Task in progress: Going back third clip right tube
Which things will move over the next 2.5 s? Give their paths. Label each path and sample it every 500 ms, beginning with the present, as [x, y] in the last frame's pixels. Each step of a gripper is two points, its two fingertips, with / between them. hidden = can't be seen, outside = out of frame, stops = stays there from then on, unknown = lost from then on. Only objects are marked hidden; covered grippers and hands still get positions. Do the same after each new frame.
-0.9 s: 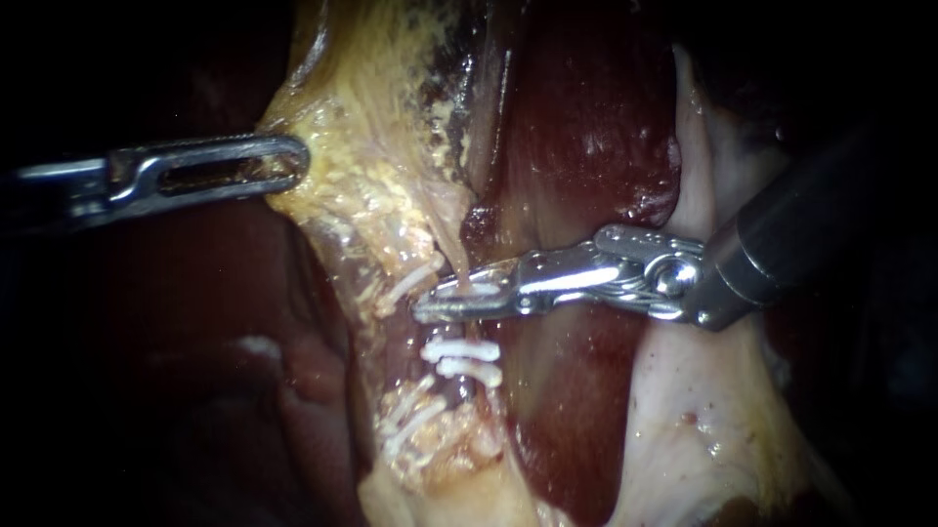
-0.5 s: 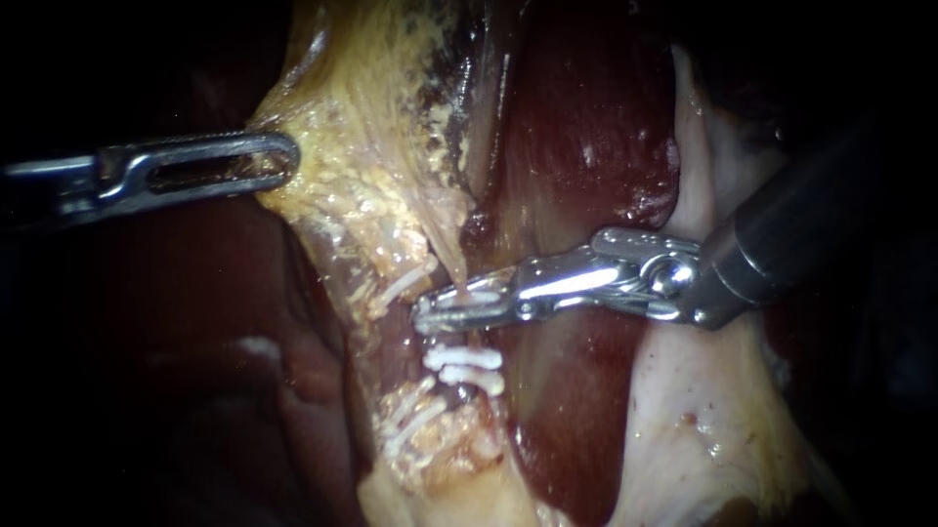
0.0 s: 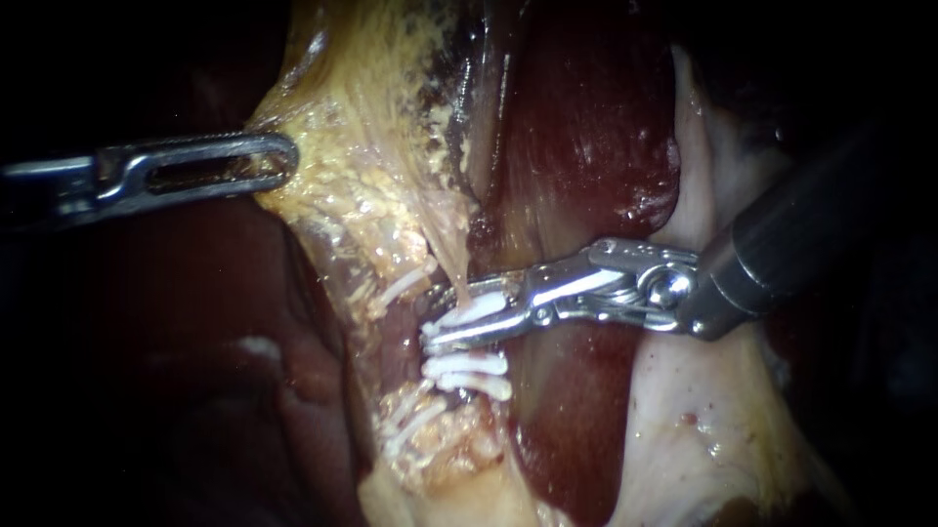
white surgical clip: [466, 313] [444, 302] [443, 299] [441, 298] [441, 300] [463, 300]
yellowish gallbladder: [384, 129] [380, 129] [378, 129] [376, 129] [376, 129] [411, 131]
left gripper: [298, 152]/[295, 165] [290, 152]/[287, 165] [288, 152]/[285, 165] [286, 152]/[283, 165] [287, 153]/[284, 167] [363, 155]/[361, 169]
right gripper: [431, 296]/[425, 347] [429, 294]/[422, 356] [469, 279]/[473, 353] [523, 254]/[536, 344] [555, 237]/[569, 336] [552, 231]/[566, 331]

